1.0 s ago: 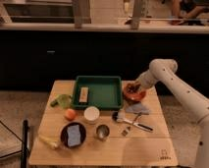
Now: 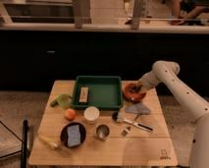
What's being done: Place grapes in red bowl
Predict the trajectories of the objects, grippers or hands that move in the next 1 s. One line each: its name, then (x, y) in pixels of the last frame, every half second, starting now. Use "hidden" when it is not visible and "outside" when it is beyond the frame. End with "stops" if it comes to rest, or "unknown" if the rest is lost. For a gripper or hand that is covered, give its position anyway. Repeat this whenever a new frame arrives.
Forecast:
bunch of dark grapes: (135, 89) (135, 93) (135, 93)

